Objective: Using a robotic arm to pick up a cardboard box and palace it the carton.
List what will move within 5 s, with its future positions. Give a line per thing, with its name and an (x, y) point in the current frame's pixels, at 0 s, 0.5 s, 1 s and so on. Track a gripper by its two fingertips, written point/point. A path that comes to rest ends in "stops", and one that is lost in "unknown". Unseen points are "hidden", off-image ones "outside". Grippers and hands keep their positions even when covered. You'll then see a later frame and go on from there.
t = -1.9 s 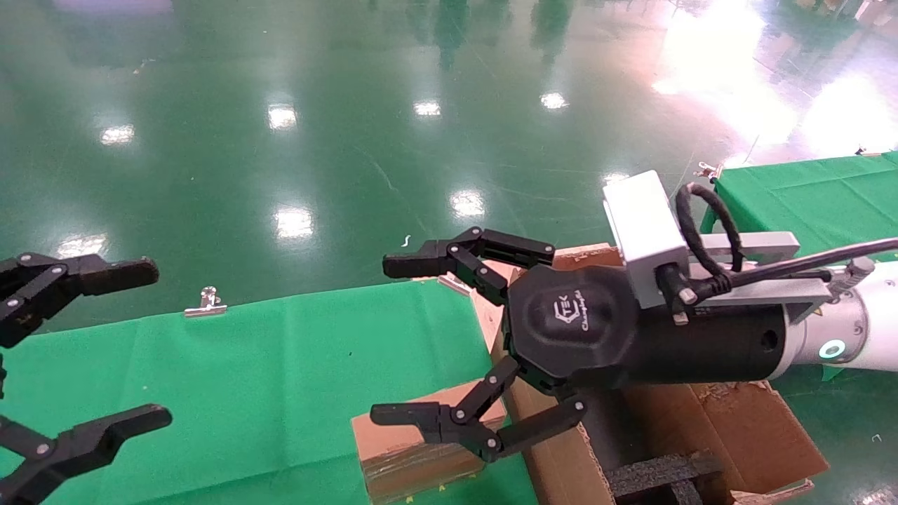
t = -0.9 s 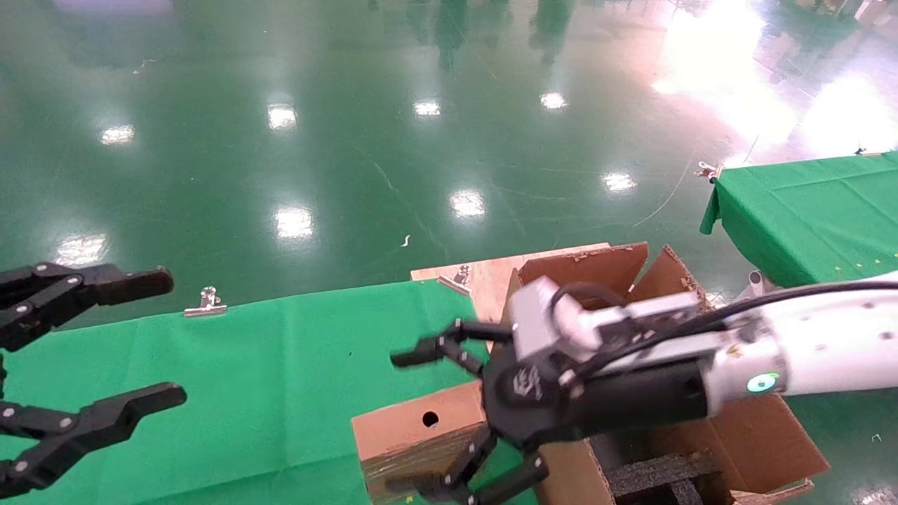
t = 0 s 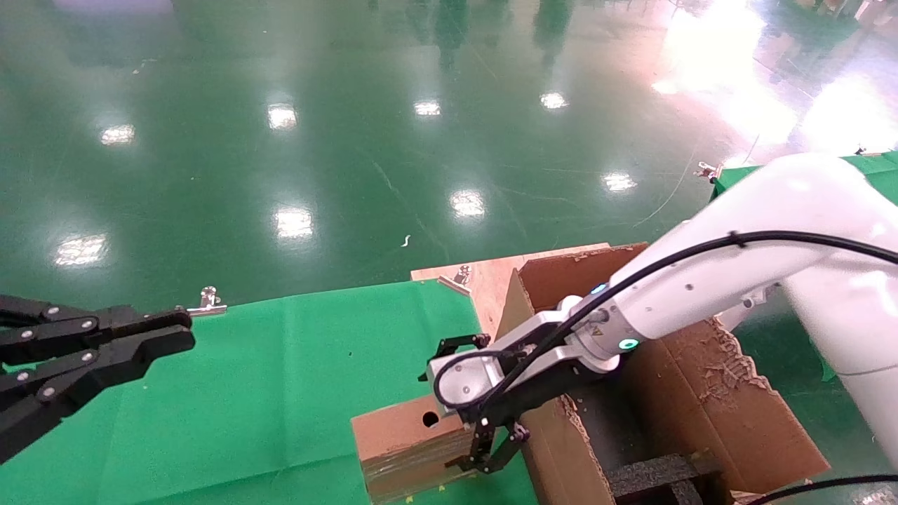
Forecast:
small brown cardboard box: (428, 440) (428, 440) (429, 433) (430, 425) (437, 360) (473, 243) (552, 221) (624, 251) (677, 284) (696, 303) (700, 333)
robot's left gripper: (119, 347)/(116, 325) (119, 340)/(118, 331) (119, 352)/(114, 321) (110, 382)/(99, 299) (94, 408)/(81, 285) (90, 414)/(76, 282) stops
robot's right gripper: (448, 453)/(427, 385) (453, 449)/(427, 386) (450, 446)/(428, 391) (441, 436)/(429, 404) (445, 365)/(440, 350) (485, 235)/(481, 220) (555, 218)/(552, 204) (677, 254)/(676, 241) (716, 288)/(716, 276) (711, 288)/(715, 279) (714, 305)/(721, 301)

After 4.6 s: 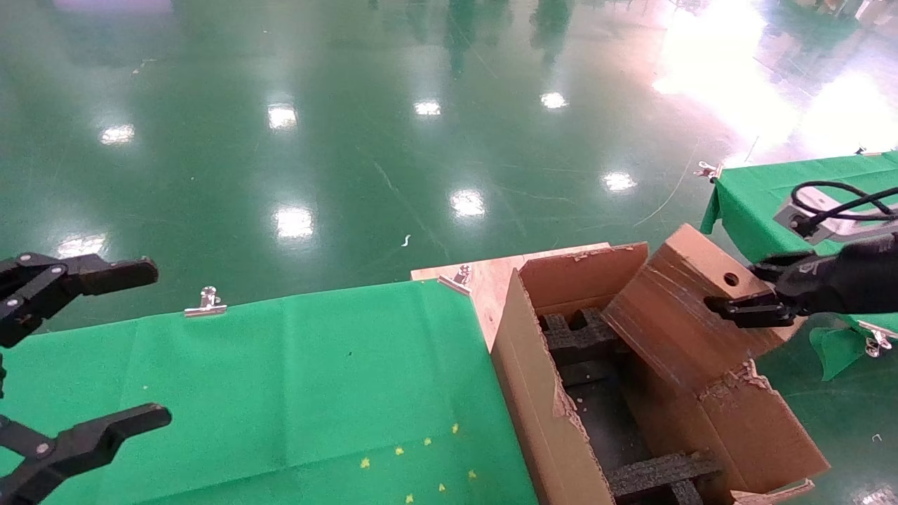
small brown cardboard box: (699, 307) (700, 339) (695, 349) (689, 358) (682, 368) (672, 381) (664, 391) (664, 391) (654, 405) (648, 415) (648, 415)
robot's right gripper: (712, 290)/(717, 283) (713, 308)/(720, 305) (718, 318)/(725, 316) (707, 332)/(714, 329) (685, 349)/(692, 346) (665, 372)/(671, 370) (657, 386)/(664, 383) (656, 381)/(668, 377) (654, 351)/(680, 341) (618, 276)/(652, 258) (568, 256)/(599, 227)

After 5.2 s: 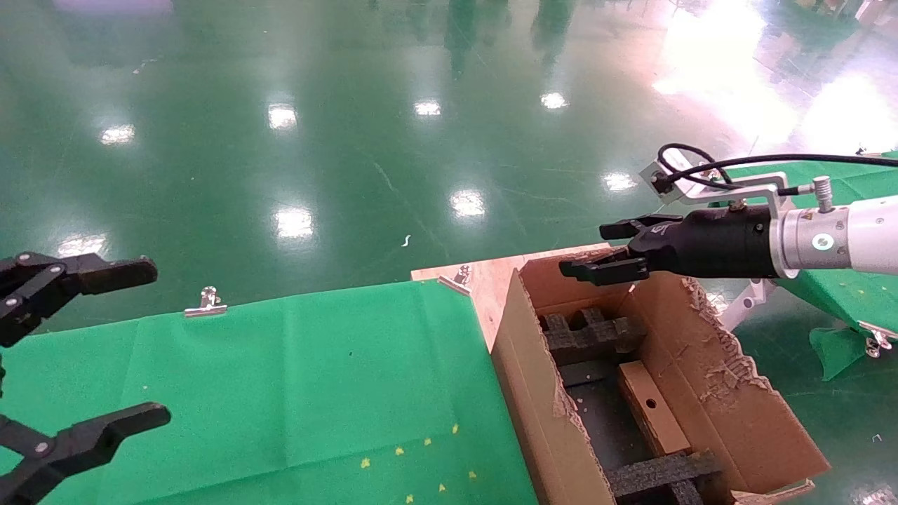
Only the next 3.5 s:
robot's right gripper: (561, 257)/(591, 228) (506, 270)/(532, 234) (449, 290)/(470, 240) (409, 322)/(424, 249) (393, 377)/(400, 267) (393, 397)/(396, 276) (393, 391)/(397, 273) (393, 389)/(398, 272)

